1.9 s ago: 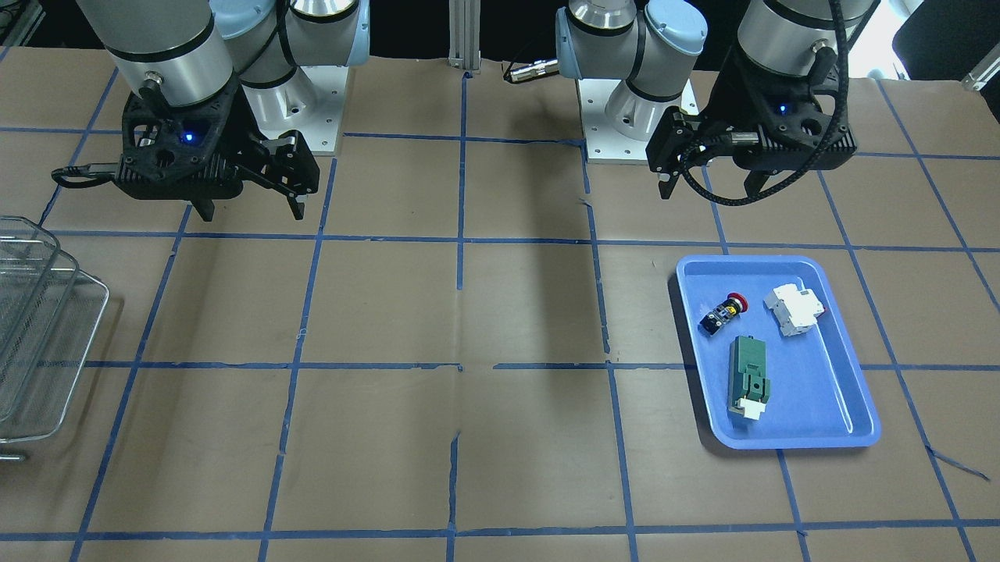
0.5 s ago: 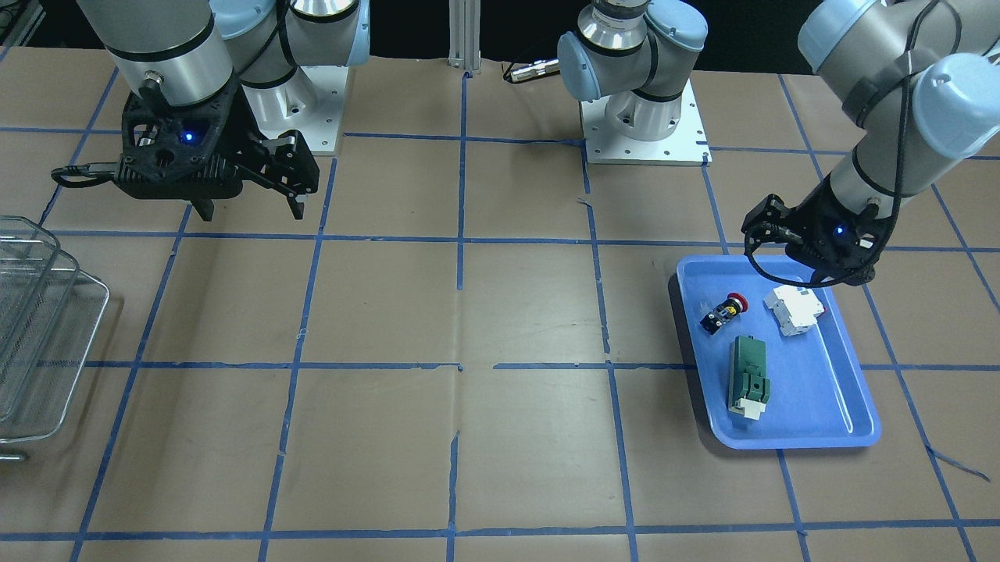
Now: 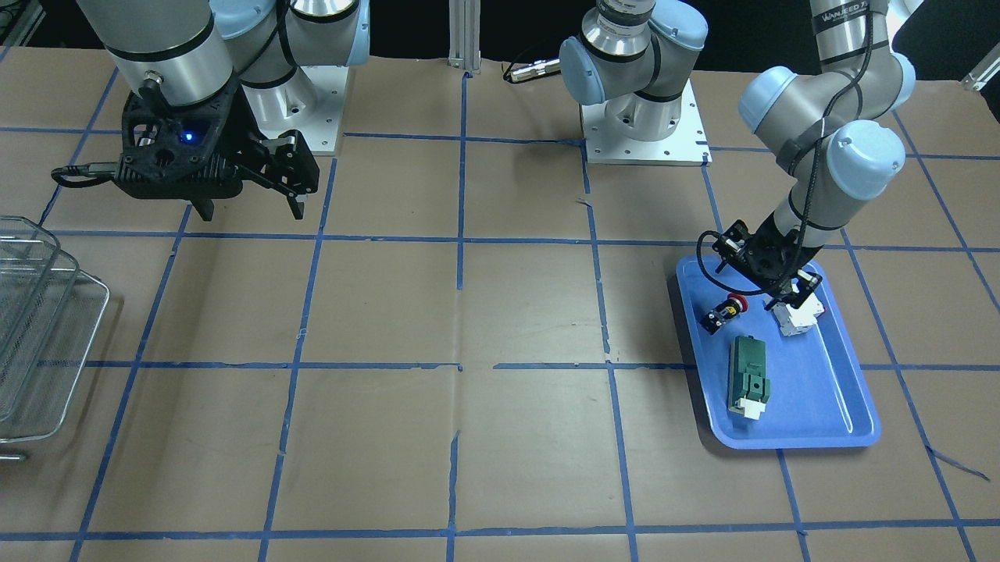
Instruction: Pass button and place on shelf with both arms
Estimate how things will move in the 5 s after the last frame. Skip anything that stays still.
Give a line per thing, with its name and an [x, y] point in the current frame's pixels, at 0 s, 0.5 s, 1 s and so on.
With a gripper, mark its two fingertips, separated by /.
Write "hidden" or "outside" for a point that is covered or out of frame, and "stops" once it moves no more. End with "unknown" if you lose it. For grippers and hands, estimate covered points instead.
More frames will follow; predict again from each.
red-capped push button: [723, 312] [723, 312] [723, 312] [722, 310] [698, 294] [597, 260] [537, 239] [478, 217] [447, 210] [434, 212] [426, 211]
robot's left gripper: [764, 307]/[719, 273] [751, 324]/[713, 289] [742, 324]/[716, 299] [738, 319]/[725, 306] [717, 305]/[703, 289] [575, 259]/[566, 240] [479, 221]/[475, 202] [469, 226]/[468, 206] [468, 235]/[466, 213] [451, 233]/[449, 213] [440, 229]/[438, 209]
robot's right gripper: [296, 214]/[213, 215] [297, 214]/[214, 215] [297, 214]/[215, 215] [297, 214]/[214, 215] [297, 213]/[215, 215] [292, 215]/[209, 216] [214, 227]/[135, 223] [146, 225]/[92, 226] [189, 199]/[164, 223] [311, 177]/[290, 215] [371, 168]/[351, 208]

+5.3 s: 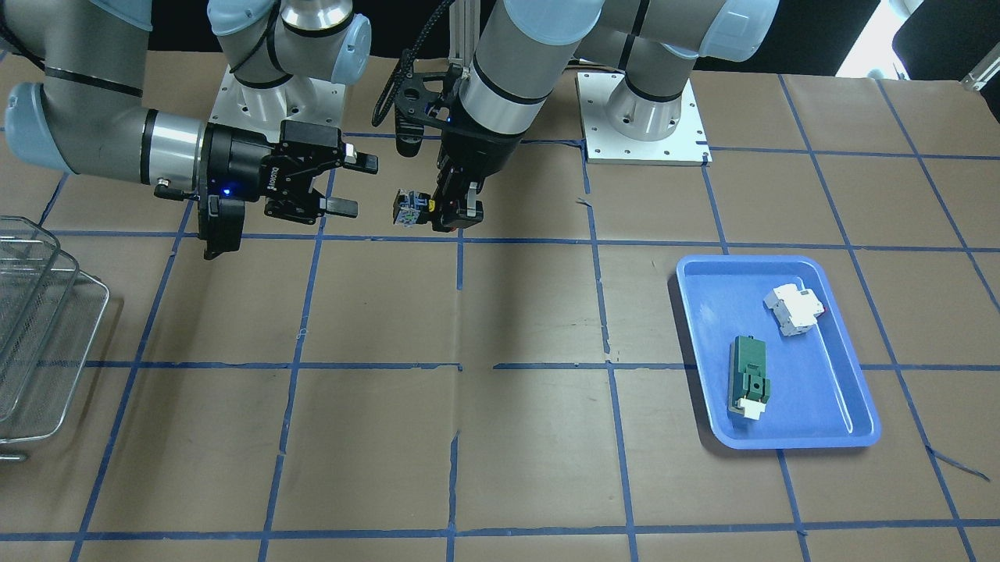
red-capped push button: [423, 209] [422, 207] [420, 206] [419, 205] [419, 205] [411, 206] [307, 221] [203, 236] [134, 247] hidden hidden
robot's left gripper: [438, 229]/[437, 209] [439, 229]/[437, 209] [434, 226]/[433, 206] [434, 224]/[432, 204] [433, 225]/[431, 204] [434, 226]/[431, 201] [441, 234]/[431, 178] [500, 243]/[473, 185] [635, 241]/[583, 192] [702, 215]/[631, 188] [720, 200]/[646, 188]
robot's right gripper: [378, 167]/[359, 208] [385, 170]/[367, 215] [403, 169]/[384, 217] [403, 174]/[383, 222] [406, 187]/[396, 210] [406, 189]/[396, 209] [392, 190]/[380, 211] [277, 209]/[258, 227] [84, 219]/[47, 228] outside outside

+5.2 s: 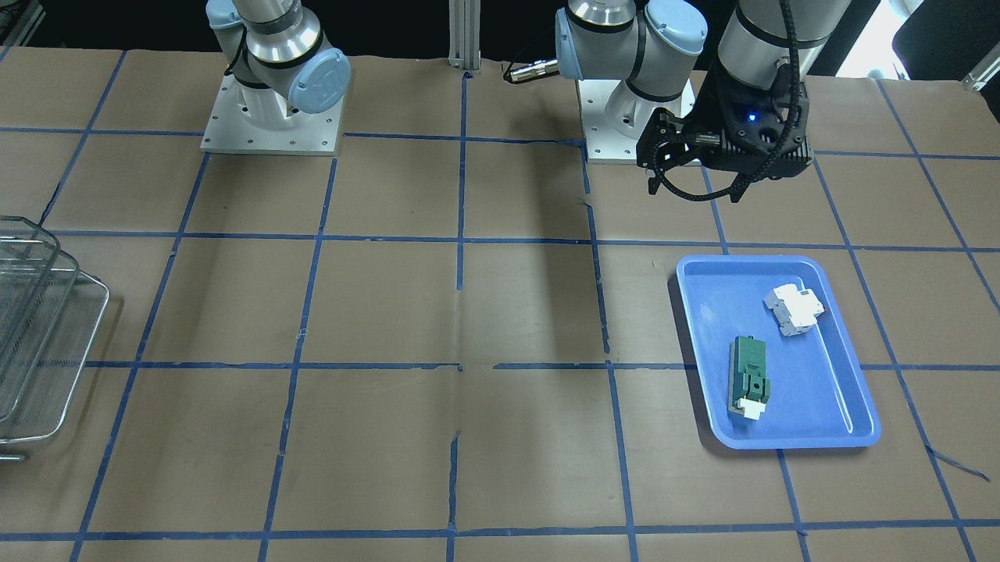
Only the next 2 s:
robot's right gripper: outside outside [23, 214]/outside [218, 211]/[126, 216] [263, 209]/[175, 210]

